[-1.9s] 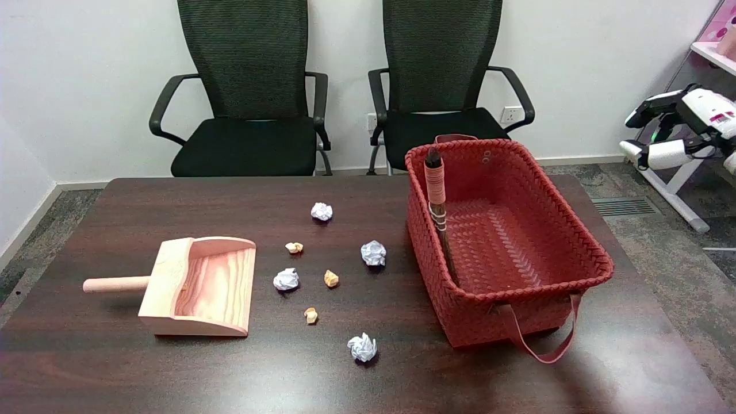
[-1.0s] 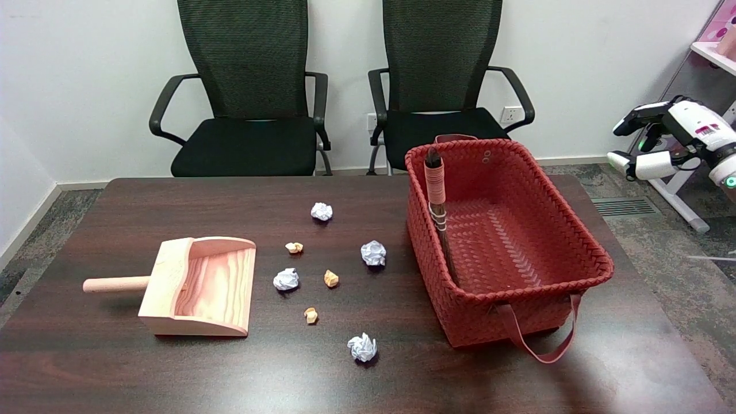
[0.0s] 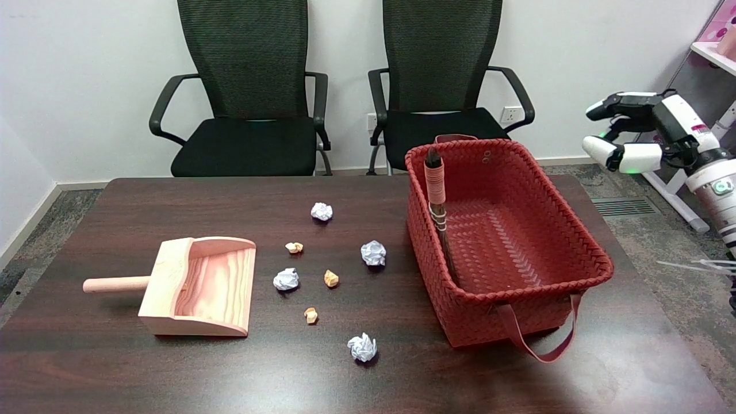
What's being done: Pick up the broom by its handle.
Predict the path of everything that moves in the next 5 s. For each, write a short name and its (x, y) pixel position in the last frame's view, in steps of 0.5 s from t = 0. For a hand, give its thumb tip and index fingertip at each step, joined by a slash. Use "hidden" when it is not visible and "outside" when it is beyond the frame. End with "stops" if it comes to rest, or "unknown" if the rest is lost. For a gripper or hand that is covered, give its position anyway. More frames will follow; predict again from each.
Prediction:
white and black five-fingered robot hand: (583, 141)/(588, 114) (567, 150)/(556, 102) (552, 159)/(524, 91) (528, 167)/(494, 98) (497, 173)/(465, 110) (463, 177)/(436, 120) (432, 179)/(407, 123) (419, 182)/(393, 127) (413, 189)/(389, 133) (408, 189)/(388, 148) (403, 190)/(388, 162)

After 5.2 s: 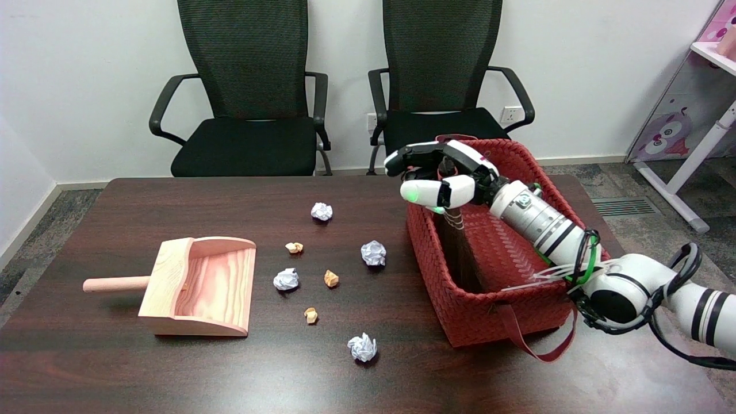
straw hand broom: (455, 229) (457, 229) (457, 229) (458, 224) (459, 218) (465, 199) (474, 170) (478, 143) (475, 120) (464, 100) (434, 85)
white and black five-fingered robot hand: (401, 190)/(388, 168) (399, 182)/(407, 170) (401, 178)/(413, 171) (403, 171)/(416, 165) (404, 163)/(420, 159) (413, 139)/(429, 136) (427, 103)/(443, 103) (432, 70)/(449, 71) (426, 39)/(444, 43) (414, 10)/(438, 17) (397, 0)/(422, 0)

